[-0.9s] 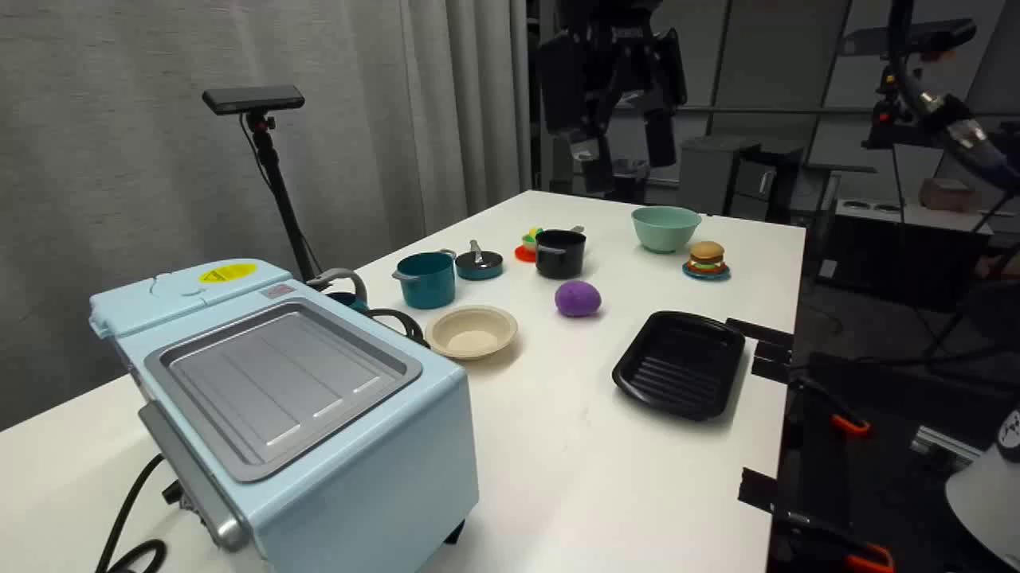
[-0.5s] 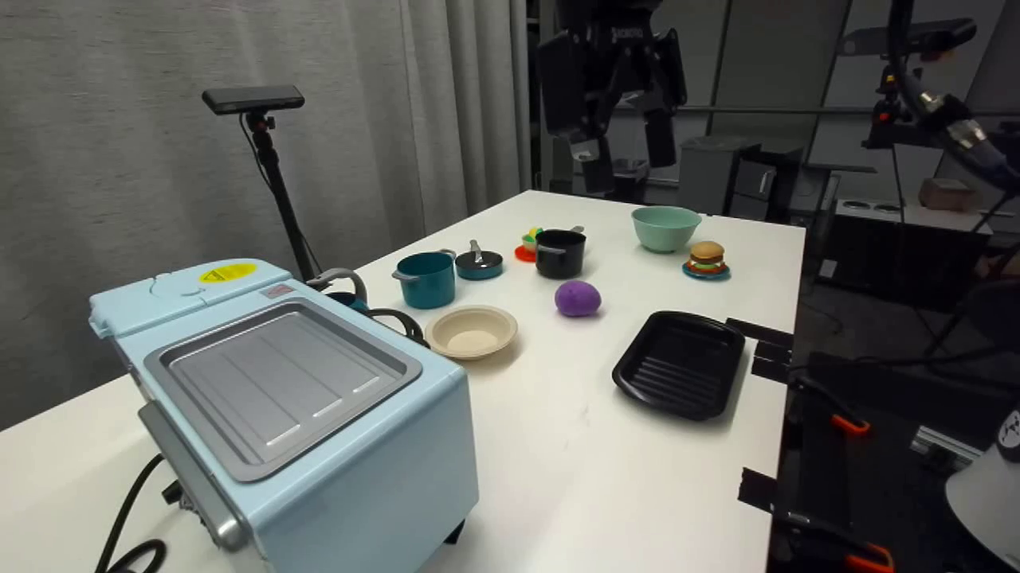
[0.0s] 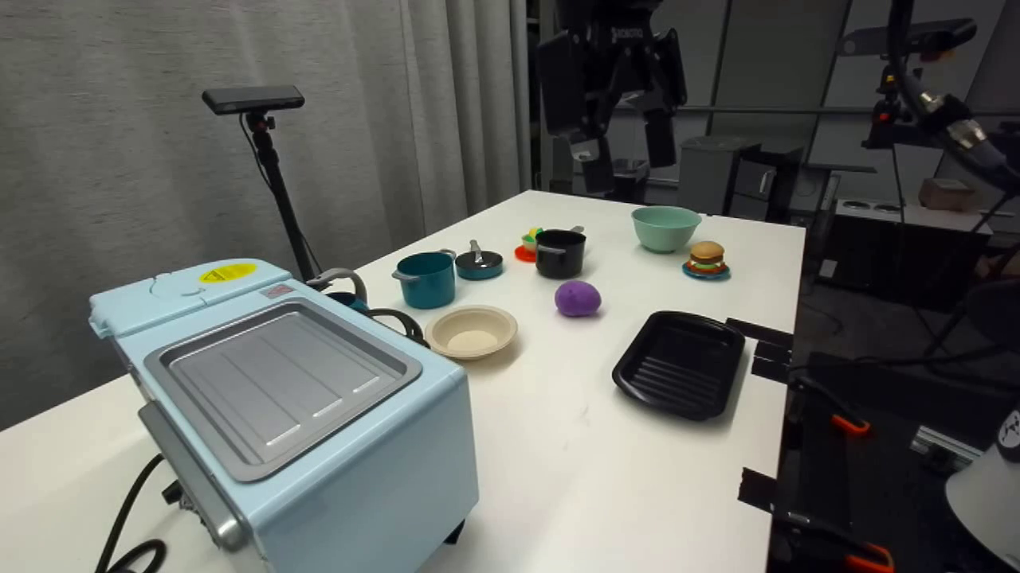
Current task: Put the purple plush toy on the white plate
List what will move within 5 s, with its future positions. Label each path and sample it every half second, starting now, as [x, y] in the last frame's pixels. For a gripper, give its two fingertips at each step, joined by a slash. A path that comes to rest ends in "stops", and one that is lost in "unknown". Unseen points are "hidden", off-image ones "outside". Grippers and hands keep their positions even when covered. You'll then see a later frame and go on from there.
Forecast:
purple plush toy: [577, 299] [577, 299] [577, 299] [577, 299] [577, 299] [577, 299] [576, 300] [575, 302] [573, 304] [567, 288] [557, 252]
gripper: [660, 164]/[603, 188] [660, 164]/[604, 188] [647, 168]/[594, 194] [611, 176]/[561, 197] [579, 182]/[532, 198] [560, 217]/[516, 232] [563, 246]/[522, 262] [579, 271]/[542, 290] [587, 291]/[553, 313] [579, 302]/[563, 313] [568, 274]/[562, 277]

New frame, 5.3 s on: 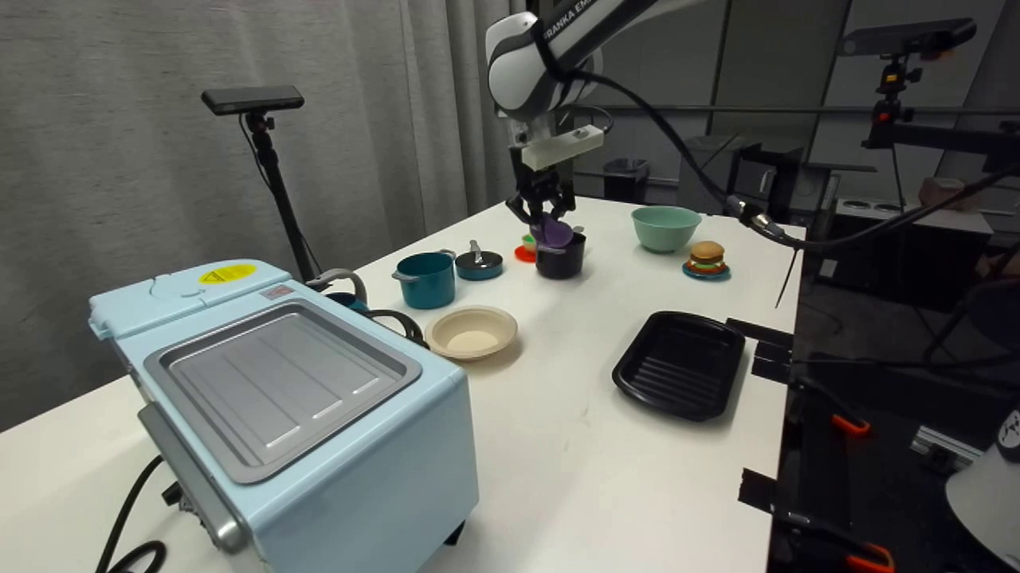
purple plush toy: [551, 232] [506, 217] [488, 257] [484, 275] [481, 290] [483, 307] [485, 319] stops
gripper: [552, 236]/[546, 239] [506, 219]/[499, 222] [485, 265]/[477, 269] [487, 278]/[480, 281] [481, 293]/[474, 297] [482, 309]/[475, 313] [486, 318]/[478, 323] [492, 310]/[464, 327] [493, 301]/[454, 323] [492, 289]/[453, 310] [496, 277]/[456, 297]

